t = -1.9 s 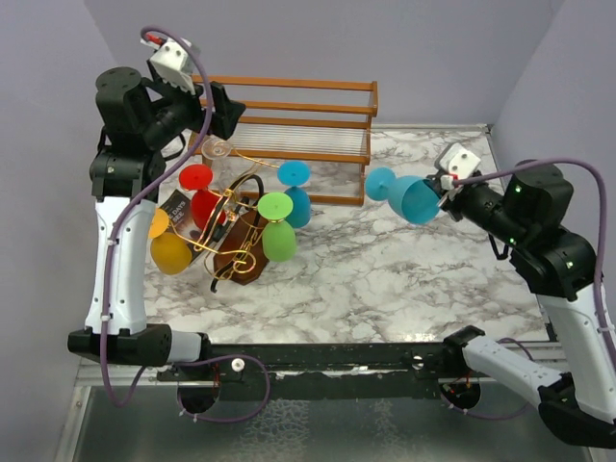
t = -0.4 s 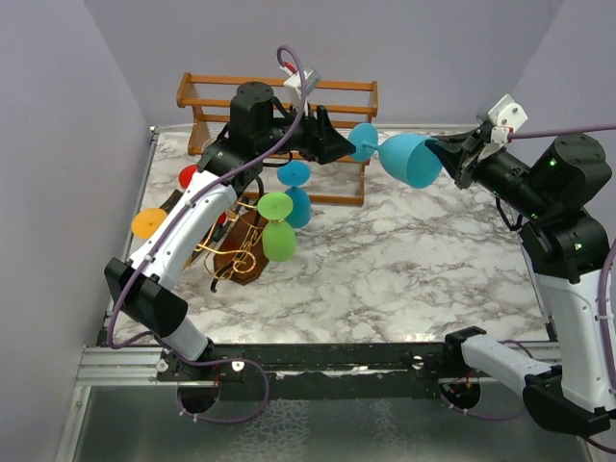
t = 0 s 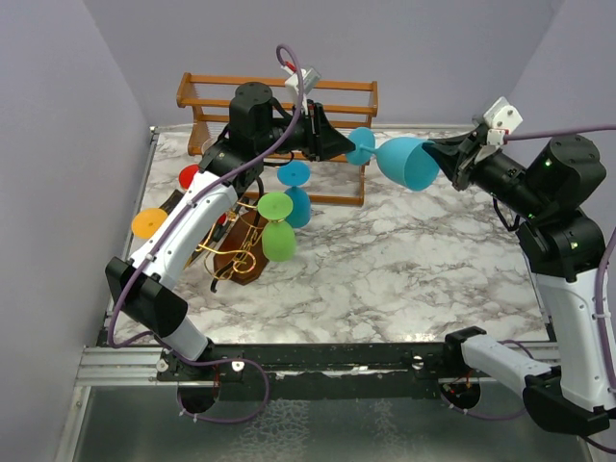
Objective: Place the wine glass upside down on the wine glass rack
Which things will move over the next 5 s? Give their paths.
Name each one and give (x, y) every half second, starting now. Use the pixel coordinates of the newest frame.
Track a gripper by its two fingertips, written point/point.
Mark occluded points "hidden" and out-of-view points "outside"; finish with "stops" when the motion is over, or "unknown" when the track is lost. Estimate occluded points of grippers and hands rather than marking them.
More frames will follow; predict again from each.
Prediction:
blue wine glass: (397, 161) (392, 165) (359, 152) (313, 200) (273, 254) (249, 287) (234, 290) (229, 295) (233, 289) (241, 288) (244, 293)
robot's left gripper: (352, 143)/(355, 145) (354, 145)/(355, 145) (320, 124)/(320, 124) (285, 150)/(285, 151) (261, 204)/(261, 205) (241, 243)/(241, 244) (223, 247)/(223, 248) (221, 253)/(221, 254) (230, 246)/(230, 247) (243, 245)/(243, 246) (250, 250)/(250, 251)
robot's right gripper: (424, 142)/(426, 141) (422, 151)/(434, 139) (429, 183)/(466, 149) (403, 209)/(429, 181) (396, 214)/(421, 187) stops

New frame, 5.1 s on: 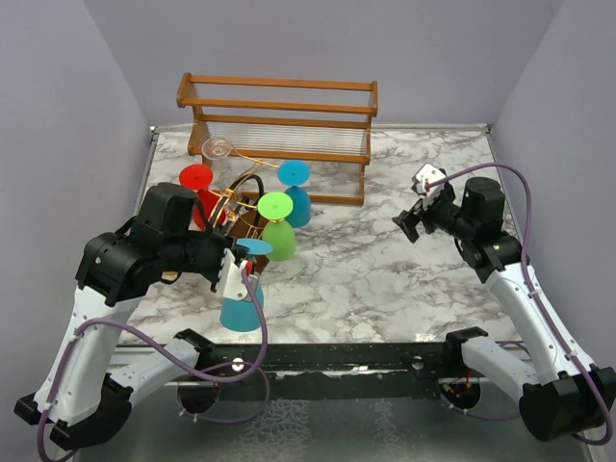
blue wine glass: (244, 294) (240, 296) (236, 298) (238, 293) (243, 284) (247, 281) (250, 278) stops
robot's left gripper: (250, 252)/(250, 253) (243, 254)/(243, 255) (238, 255)/(237, 257) (238, 254)/(237, 259) (236, 254)/(235, 262) (234, 253)/(233, 263) (230, 251)/(229, 264) (220, 226)/(223, 242) (167, 149)/(211, 168) (145, 152)/(193, 155) (135, 153)/(182, 150)
robot's right gripper: (393, 217)/(417, 190) (393, 217)/(417, 190) (393, 218)/(416, 190) (393, 218)/(416, 190) (393, 218)/(416, 190) (393, 218)/(416, 191) (393, 218)/(416, 191) (394, 216)/(418, 190) (421, 177)/(460, 162) (426, 166)/(468, 154) (433, 163)/(476, 152)

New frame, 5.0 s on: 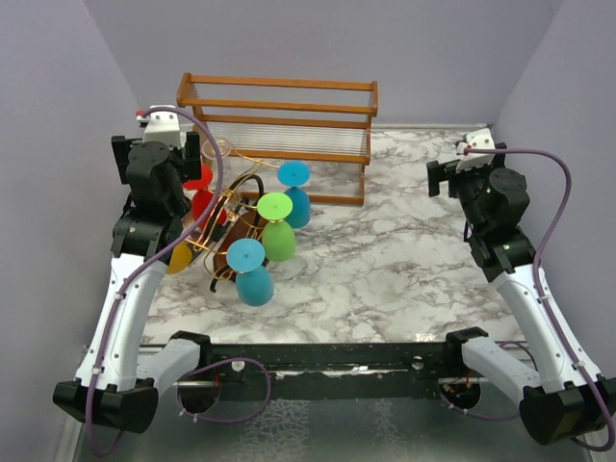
robot's left gripper: (135, 153)/(182, 150) (142, 159)/(187, 156) (149, 156)/(195, 156) (142, 157)/(189, 157) (138, 162)/(185, 162) (142, 163)/(189, 164) (141, 164)/(188, 165) (138, 165)/(185, 165) (131, 168)/(180, 167) stops
robot's right gripper: (433, 163)/(476, 152) (429, 166)/(472, 153) (426, 168)/(468, 152) (430, 177)/(472, 160) (436, 176)/(479, 162) (441, 171)/(487, 157) (444, 168)/(490, 153) (444, 168)/(490, 154) (448, 170)/(496, 156) stops

